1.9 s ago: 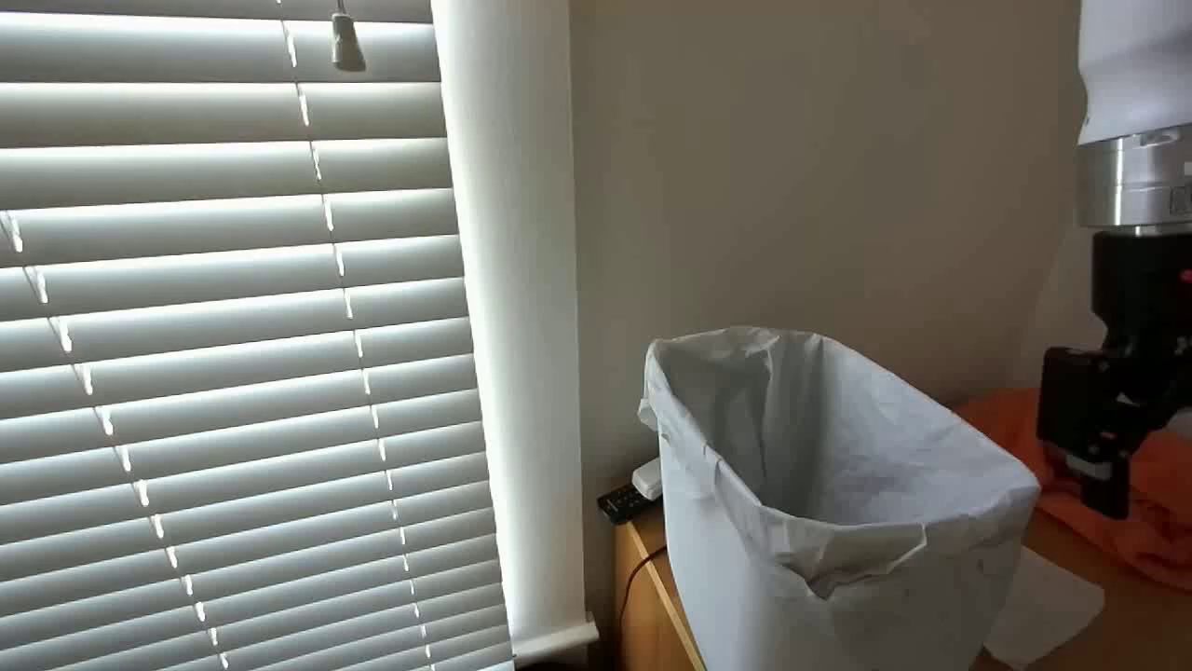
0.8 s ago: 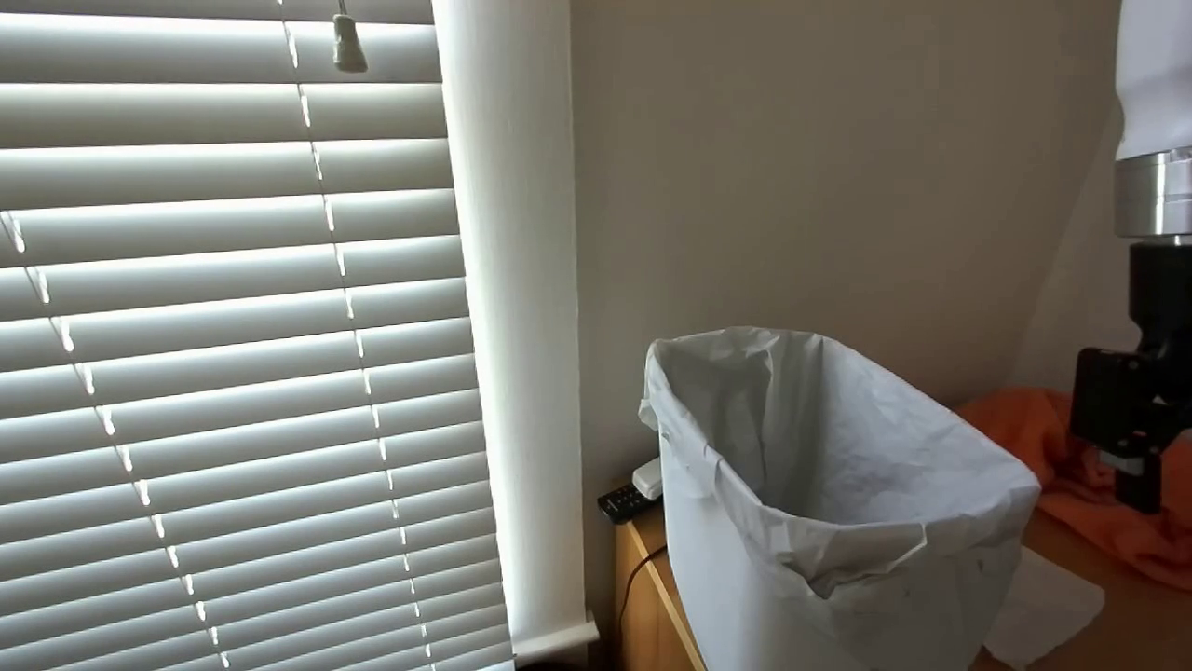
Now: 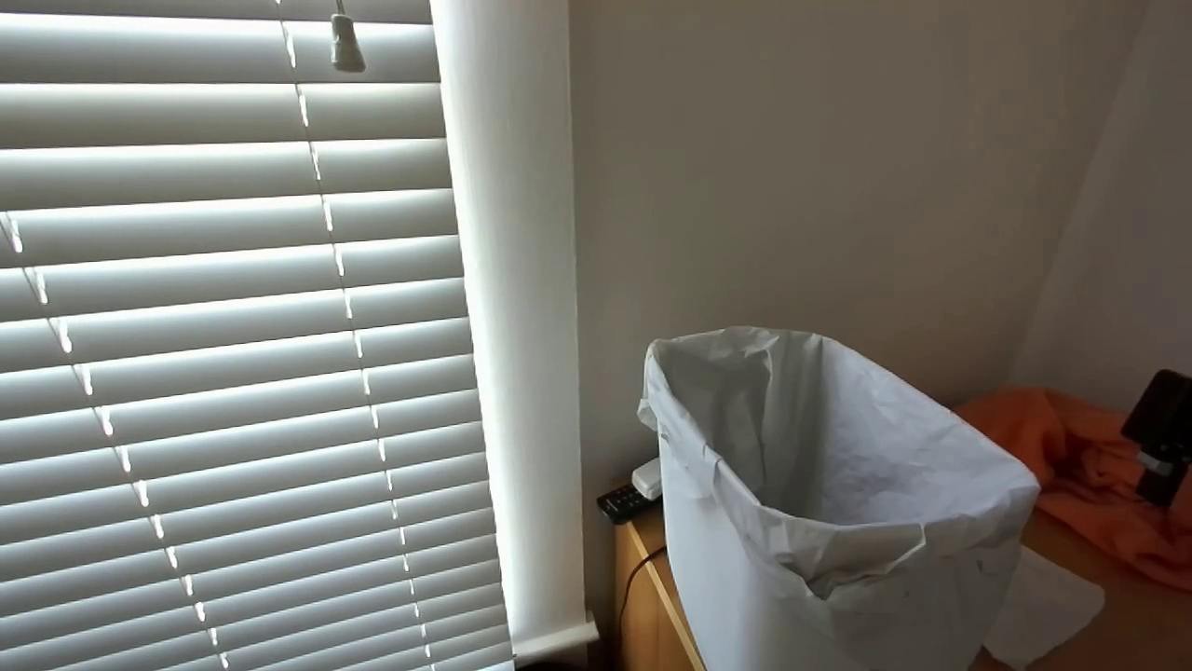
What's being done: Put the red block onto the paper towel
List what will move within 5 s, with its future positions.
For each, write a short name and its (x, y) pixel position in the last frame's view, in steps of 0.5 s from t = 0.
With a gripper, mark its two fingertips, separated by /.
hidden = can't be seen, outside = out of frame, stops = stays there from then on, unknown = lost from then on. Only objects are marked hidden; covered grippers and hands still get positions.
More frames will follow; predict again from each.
white paper towel: (1002, 589) (1002, 589) (1002, 589) (1002, 589) (1002, 589) (1002, 589) (1002, 589) (1010, 586) (1053, 586) (1082, 590) (1091, 595)
gripper: outside/(1157, 504) outside/(1144, 505) outside/(1084, 538) (1175, 585)/(1071, 567) (1153, 591)/(1060, 580) (1125, 599)/(1064, 593) (1094, 596)/(1084, 595) (1093, 579)/(1093, 579) (1159, 572)/(1159, 572) outside outside

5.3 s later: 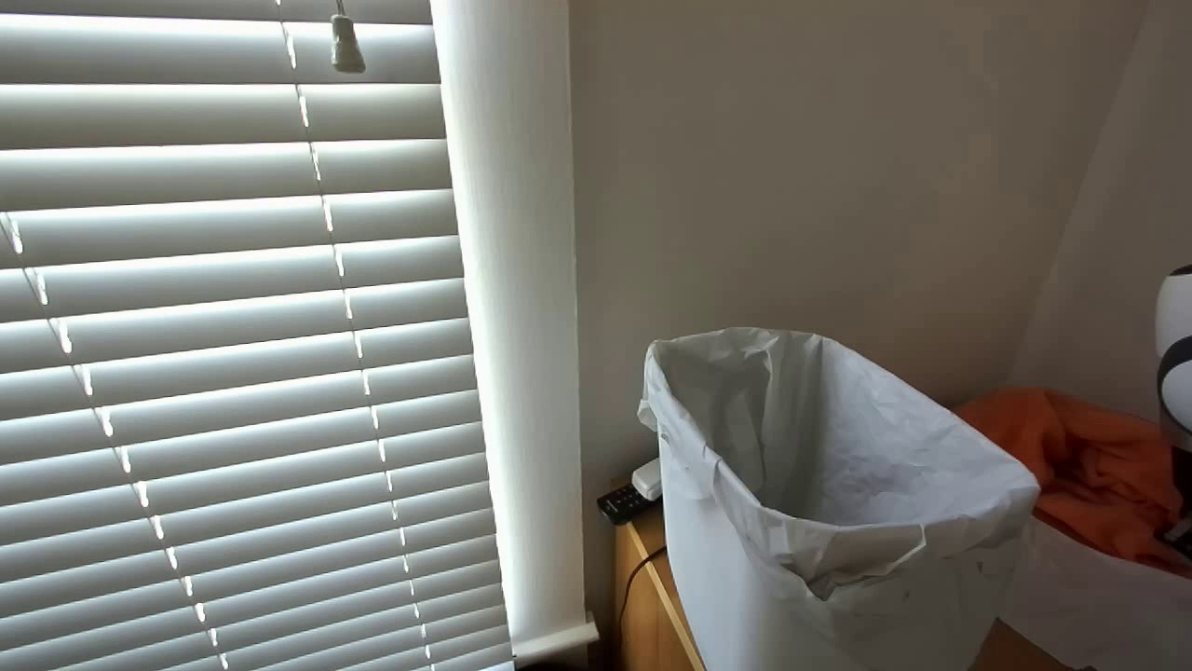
gripper: outside outside outside/(1171, 568) (1117, 532)/(1031, 530) (1072, 539)/(989, 537) (1062, 552)/(978, 548) (1021, 566)/(943, 560) (981, 577)/(944, 573) (989, 577)/(934, 572) (962, 577)/(947, 575) (960, 579)/(939, 577)

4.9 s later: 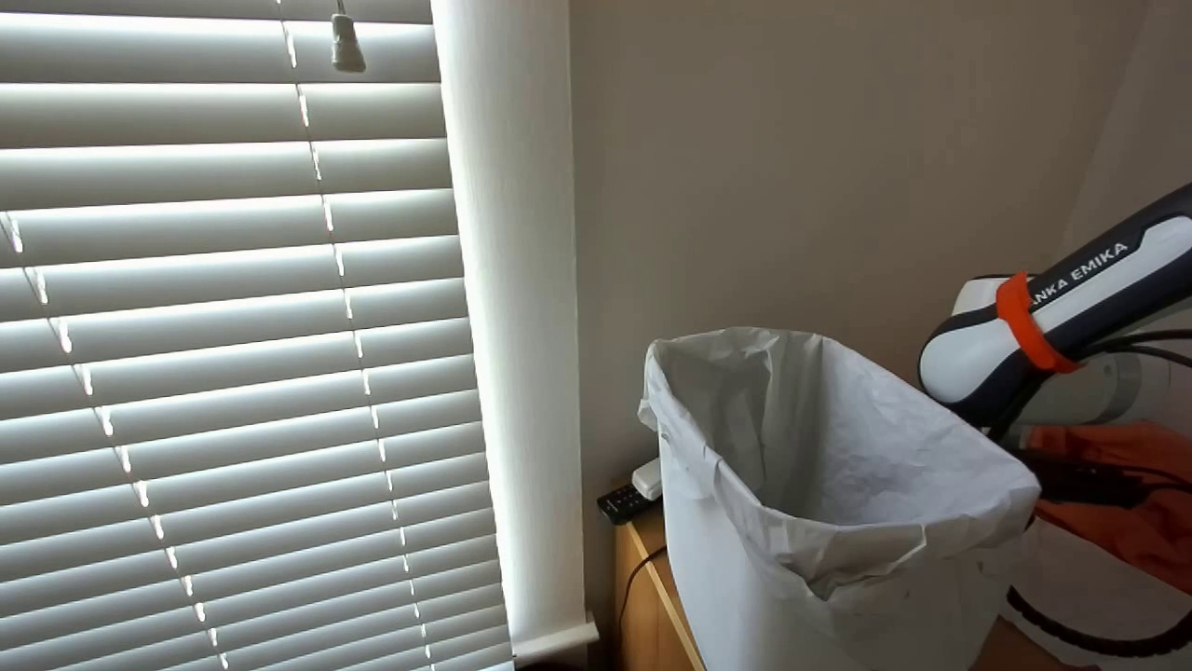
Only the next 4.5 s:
small red block: hidden hidden hidden (1049, 565) (1088, 606) (1112, 611) (1058, 583) stops
gripper: (963, 578)/(937, 575) (956, 567)/(941, 566) (1008, 536)/(992, 534) (1058, 578)/(1041, 576) (1098, 616)/(1080, 614) (1143, 626)/(1113, 622) (1150, 573)/(1066, 562) (1157, 546)/(1060, 535) (1148, 491)/(1051, 479) (1175, 448)/(1066, 433)

